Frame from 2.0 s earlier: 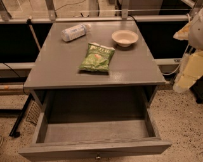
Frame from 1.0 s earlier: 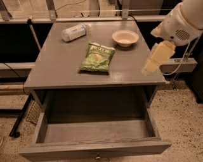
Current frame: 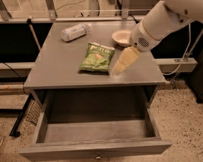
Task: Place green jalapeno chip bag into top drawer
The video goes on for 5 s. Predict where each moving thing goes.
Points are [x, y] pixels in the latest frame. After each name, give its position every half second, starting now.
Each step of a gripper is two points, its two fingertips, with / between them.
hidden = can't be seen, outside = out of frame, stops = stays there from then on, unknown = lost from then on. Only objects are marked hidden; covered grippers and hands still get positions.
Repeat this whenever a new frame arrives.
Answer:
robot gripper with yellow fingers: [115, 73]/[128, 40] [105, 74]/[118, 45] [98, 73]/[111, 46] [94, 73]/[106, 48] [92, 73]/[102, 49] [95, 70]/[101, 55] [98, 66]/[101, 59] [99, 65]/[102, 59] [99, 64]/[102, 58] [100, 63]/[103, 58] [101, 64]/[104, 59]

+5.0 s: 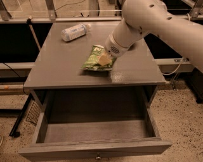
green jalapeno chip bag: [101, 59] [100, 59] [100, 59] [100, 59] [100, 59] [100, 58] [101, 57] [99, 55] [97, 53] [96, 57] [89, 68]
robot gripper with yellow fingers: [101, 64]/[104, 59] [97, 72]/[106, 54] [96, 77]/[106, 50] [96, 76]/[105, 52] [97, 75]/[105, 54] [101, 69]/[104, 59] [103, 65]/[105, 61] [103, 63]/[105, 58] [103, 60]/[105, 55] [103, 64]/[104, 59] [98, 74]/[100, 69]

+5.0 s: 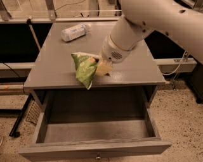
green jalapeno chip bag: [89, 68] [83, 83] [78, 97] [79, 105] [86, 110] [95, 108] [103, 105] [106, 105] [108, 106] [109, 106] [108, 114]
robot gripper with yellow fingers: [98, 74]/[100, 69] [94, 87]/[95, 81] [89, 100]/[91, 94] [90, 109]/[92, 104] [95, 115]/[97, 109] [102, 113]/[103, 107] [108, 110]/[110, 104] [111, 109]/[112, 104] [114, 110]/[115, 105] [114, 110]/[115, 105] [111, 115]/[116, 103]

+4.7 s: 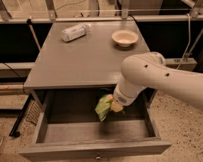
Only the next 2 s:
green jalapeno chip bag: [109, 106] [107, 119] [107, 123] stops
robot gripper with yellow fingers: [114, 110]/[115, 105] [110, 118]/[116, 102] [108, 122]/[117, 99] [110, 125]/[120, 99] [118, 130]/[130, 103]

